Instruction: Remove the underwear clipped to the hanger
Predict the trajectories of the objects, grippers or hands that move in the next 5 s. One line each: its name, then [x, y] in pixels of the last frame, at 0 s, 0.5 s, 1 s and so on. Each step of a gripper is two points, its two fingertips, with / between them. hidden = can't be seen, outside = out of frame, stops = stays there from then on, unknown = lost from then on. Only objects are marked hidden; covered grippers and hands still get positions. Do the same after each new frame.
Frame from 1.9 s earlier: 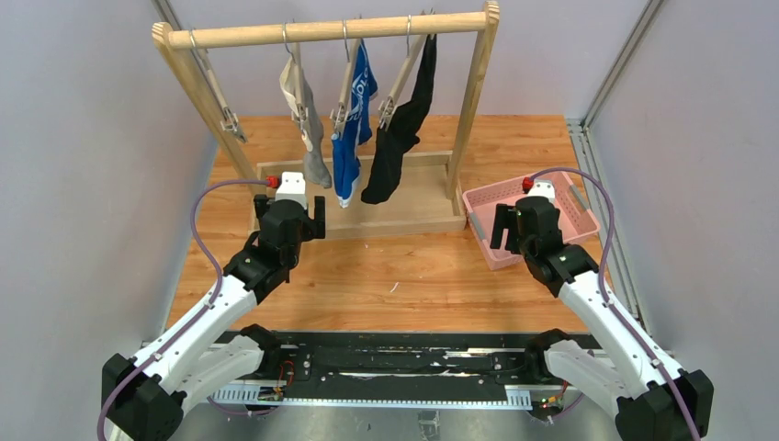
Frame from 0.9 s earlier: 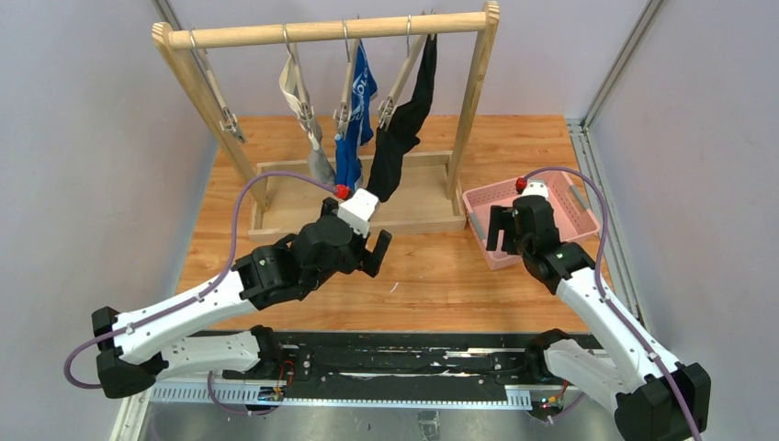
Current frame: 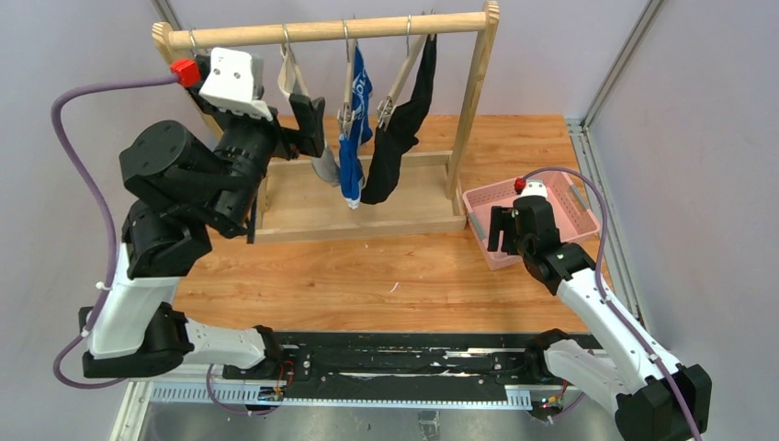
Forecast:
grey underwear: [310, 122] [314, 125] [315, 125] [313, 122] [310, 117] [310, 113] [307, 113] [304, 113] [302, 182] [311, 257] [348, 278]
wooden clip hanger: [301, 80] [302, 80] [303, 80] [301, 77] [299, 73] [298, 71] [294, 71] [289, 71] [295, 148] [314, 230] [350, 252]
robot's left gripper: [266, 85]/[326, 97] [268, 54]/[323, 56] [290, 86]/[339, 92] [277, 81]/[327, 83] [268, 79]/[302, 77] [283, 82]/[294, 81] [289, 77]/[290, 77] [284, 84]/[285, 84] [289, 143]/[290, 143] [311, 233]/[312, 234] [341, 261]/[341, 262]
robot's right gripper: [493, 235]/[524, 235] [488, 238]/[517, 238] [488, 239]/[516, 239] [488, 243]/[515, 243] [486, 246]/[513, 246] [485, 247]/[511, 248] [484, 247]/[509, 248] [483, 247]/[508, 247] [481, 246]/[505, 246] [464, 241]/[488, 239] [431, 235]/[445, 220]

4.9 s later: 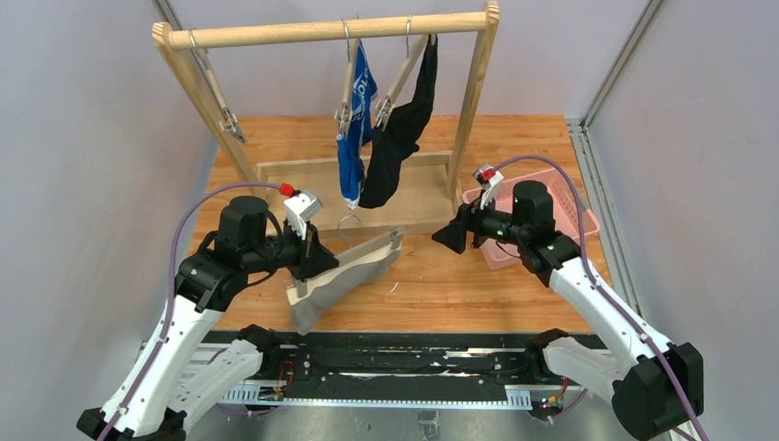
grey underwear: [344, 278] [372, 283] [378, 276] [378, 274] [339, 285] [323, 290] [348, 284] [364, 282] [375, 279] [387, 274] [389, 277]
wooden clip hanger: [347, 253] [372, 245] [378, 239] [380, 239] [380, 238] [383, 226] [390, 209] [399, 197] [409, 194] stops
robot's left gripper: [338, 261]/[338, 261] [357, 252]/[357, 252] [362, 244]/[362, 244] [362, 244]/[362, 245] [362, 247]/[362, 248] [362, 236]/[362, 236] [367, 222]/[367, 223] [380, 210]/[380, 210] [391, 210]/[391, 211] stops
robot's right gripper: [433, 235]/[449, 223] [430, 241]/[430, 213] [422, 241]/[420, 226] [422, 241]/[420, 218] [423, 234]/[422, 222] [434, 223]/[446, 200] [433, 216]/[441, 199] [416, 203]/[416, 185] [411, 196]/[409, 180] [408, 187]/[409, 174] [405, 207]/[410, 174]

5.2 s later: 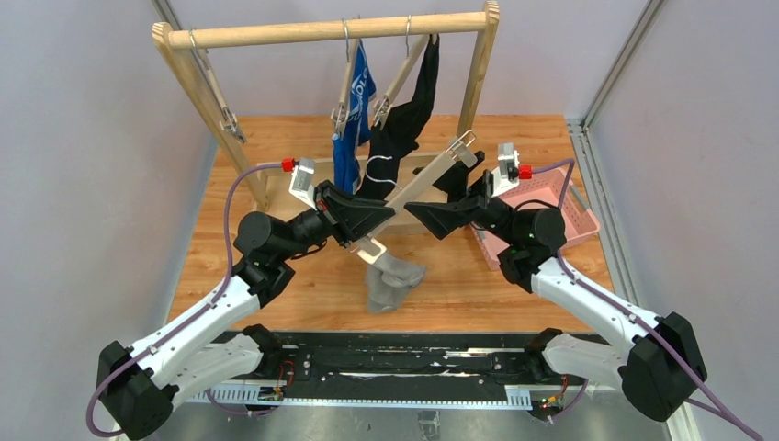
wooden clip hanger: [413, 191] [415, 192] [415, 191] [422, 192] [426, 192] [426, 192] [425, 191] [421, 191] [417, 192] [394, 194] [322, 186]
blue underwear with white lettering: [353, 125] [353, 125] [353, 125] [353, 125] [353, 125] [353, 125] [353, 125] [353, 125] [353, 125] [353, 122] [355, 104]
robot's left gripper: [393, 208]/[393, 208] [394, 210]/[394, 210] [385, 209]/[389, 219] [372, 213]/[380, 230] [381, 226]/[382, 230] [385, 225]/[388, 237] [391, 219]/[394, 230] [399, 221]/[400, 228] [397, 228]/[397, 229] [376, 232]/[376, 233] [301, 219]/[302, 219]
robot's right gripper: [406, 202]/[414, 170] [409, 182]/[410, 179] [410, 185]/[410, 182] [418, 186]/[418, 183] [420, 185]/[421, 182] [422, 185]/[422, 182] [418, 186]/[419, 183] [413, 187]/[413, 184] [412, 196]/[413, 182] [411, 215]/[423, 182] [399, 265]/[424, 237]

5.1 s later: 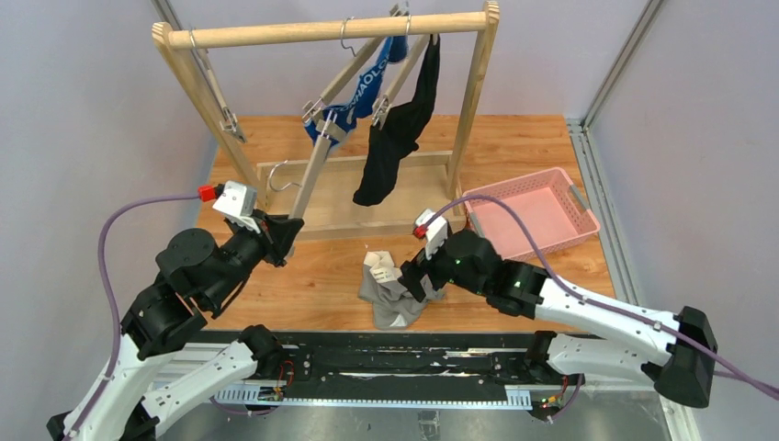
grey underwear: [399, 289] [399, 289] [399, 289] [396, 289] [416, 270] [459, 233] [507, 214] [522, 203] [539, 188] [536, 180] [518, 190]
wooden clip hanger: [307, 184] [281, 189] [251, 171] [259, 141] [272, 111] [296, 82] [289, 63] [269, 56] [261, 63] [256, 80] [256, 80]
blue underwear with white lettering: [355, 100] [340, 129] [340, 120] [344, 127] [348, 131] [355, 131] [360, 130] [354, 131] stops
wooden clip hanger: [352, 66] [346, 74] [342, 74] [343, 80] stops
robot's left gripper: [301, 218]/[302, 218] [276, 231]/[277, 232] [254, 213]/[255, 214] [254, 183]/[255, 183] [290, 150]/[292, 151] [299, 125]/[300, 125] [297, 95]/[298, 94] [274, 86]/[275, 86] [263, 95]/[279, 92] [226, 113]/[244, 109] [233, 125]/[248, 125]
robot's right gripper: [399, 277]/[425, 249] [396, 304]/[418, 274] [379, 306]/[394, 282] [389, 292]/[390, 290] [400, 270]/[401, 269] [457, 237]/[459, 236] [515, 223]/[517, 222] [525, 213]/[528, 212] [545, 190]/[548, 189] [526, 178]/[529, 178] [516, 168]/[519, 168]

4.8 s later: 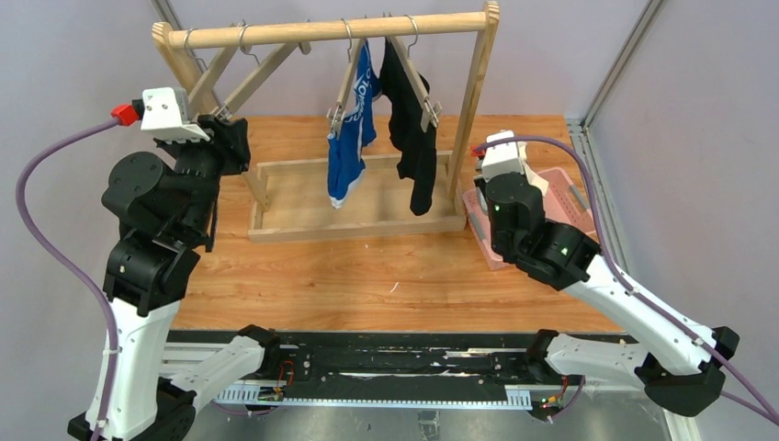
grey underwear: [517, 185] [520, 199] [523, 213] [521, 221] [513, 224] stops
blue underwear with white lettering: [352, 129] [351, 128] [351, 127] [350, 127] [349, 127] [348, 123] [353, 116] [351, 116] [346, 123] [322, 176] [305, 241]
wooden clip hanger: [346, 83] [346, 82] [346, 82] [346, 82] [346, 82] [346, 76] [349, 67] [347, 67] [340, 79] [323, 121] [312, 197]
wooden clip hanger: [414, 78] [413, 78] [413, 78] [413, 78] [413, 78] [413, 78] [409, 78] [403, 77] stops
robot's left gripper: [229, 119]/[245, 117] [250, 129]/[264, 131] [261, 115]/[277, 120] [324, 87]/[340, 93] [330, 73]/[345, 79] [336, 79]/[349, 84] [343, 85]/[345, 85] [340, 85]/[341, 85] [331, 86]/[332, 86] [316, 143]/[317, 143] [300, 214]/[300, 215]
robot's right gripper: [509, 172]/[511, 171] [536, 167]/[539, 166] [535, 194]/[537, 194] [519, 202]/[521, 203] [503, 203]/[530, 204] [508, 189]/[537, 191] [509, 190]/[538, 191] [508, 192]/[537, 193] [506, 194]/[535, 195] [505, 194]/[533, 195] [491, 196]/[515, 195]

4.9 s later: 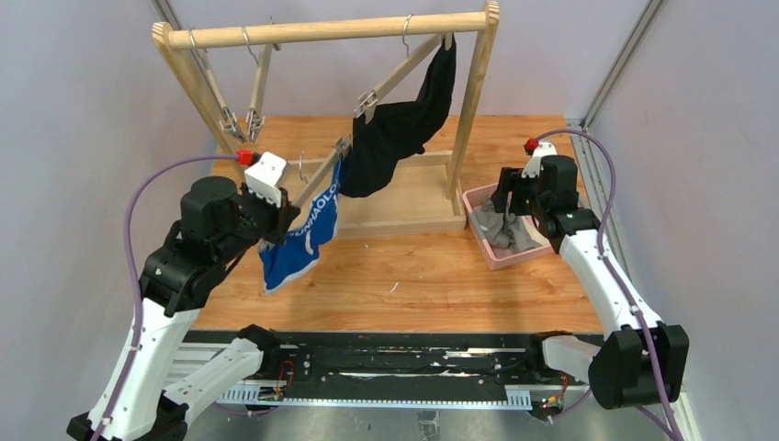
blue underwear with white lettering: [302, 236] [328, 272] [347, 283] [368, 279] [372, 278] [378, 281] [380, 279] [372, 283] [337, 298] [350, 286] [367, 279]
wooden clip hanger: [309, 191] [330, 234] [349, 249] [369, 247] [372, 247] [376, 252] [376, 251] [376, 249] [375, 240] [382, 208] [392, 189]
robot's left gripper: [299, 207]/[300, 208] [315, 251]/[315, 251] [332, 266]/[332, 267] [350, 258]/[350, 259] [350, 260]/[351, 261] [351, 264]/[351, 265] [352, 264]/[352, 264] [353, 259]/[353, 260] [355, 255]/[355, 256] [359, 225]/[359, 226] [377, 206]/[377, 206]
robot's right gripper: [493, 196]/[519, 196] [467, 196]/[486, 190] [456, 210]/[464, 191] [445, 242]/[444, 217] [433, 242]/[431, 219] [435, 241]/[432, 214] [430, 239]/[428, 215] [427, 233]/[426, 224] [426, 229]/[427, 215] [444, 210]/[453, 198] [426, 201]/[437, 180]

